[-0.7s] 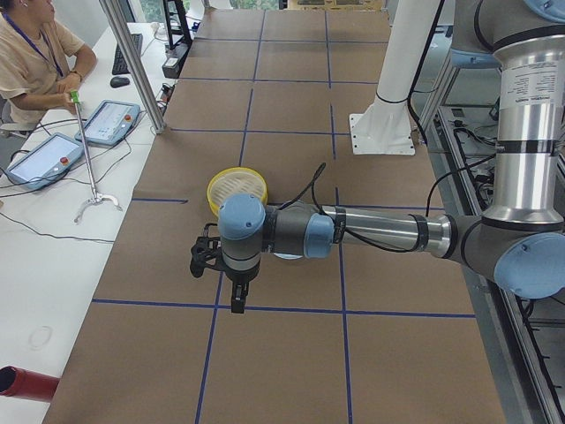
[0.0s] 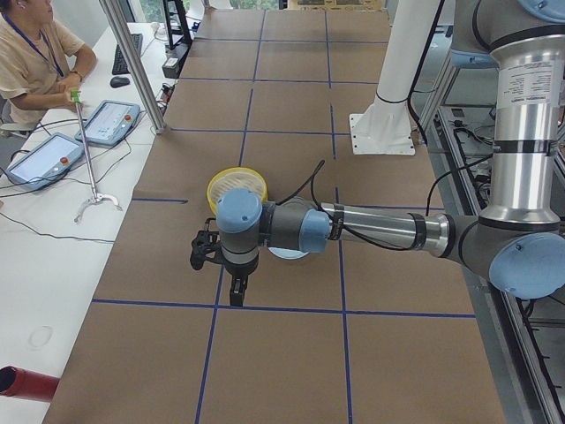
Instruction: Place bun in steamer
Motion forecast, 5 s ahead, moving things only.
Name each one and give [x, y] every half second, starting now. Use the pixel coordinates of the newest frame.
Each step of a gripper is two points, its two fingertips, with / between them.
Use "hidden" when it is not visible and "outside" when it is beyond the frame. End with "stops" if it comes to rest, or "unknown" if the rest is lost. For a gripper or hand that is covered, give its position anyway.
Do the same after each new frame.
cream-colored bun: hidden hidden hidden hidden [294, 232] [294, 232] [294, 232] [294, 232] [294, 232] [291, 228] [282, 217]
robot's left gripper: [239, 302]/[245, 270] [238, 299]/[248, 270] [248, 272]/[256, 246] [270, 246]/[274, 223] [287, 238]/[291, 218] [293, 238]/[297, 220] [289, 243]/[294, 226] [285, 244]/[290, 229] [286, 242]/[290, 230] [287, 239]/[289, 233] [283, 227]/[285, 223]

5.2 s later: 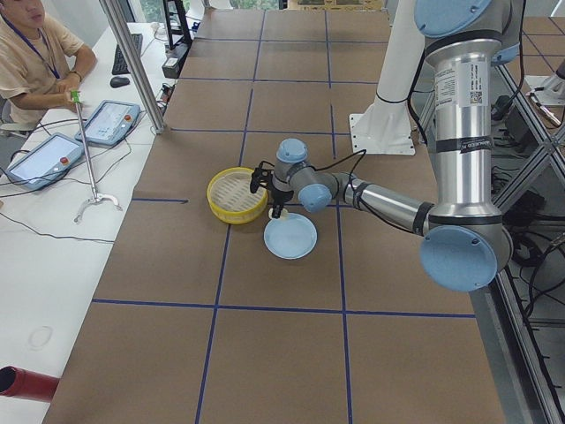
cream-colored bun: [279, 213] [254, 193] [238, 181] [242, 184] [245, 187] hidden hidden hidden hidden [246, 188] [246, 188]
robot's left gripper: [274, 218]/[276, 214] [240, 188]/[241, 184] [238, 189]/[239, 185] [244, 194]/[245, 190] [244, 196]/[245, 188] [232, 195]/[235, 179] [209, 214]/[217, 196] [205, 261]/[216, 239] [219, 294]/[230, 266] [228, 303]/[239, 272] [228, 302]/[239, 270]

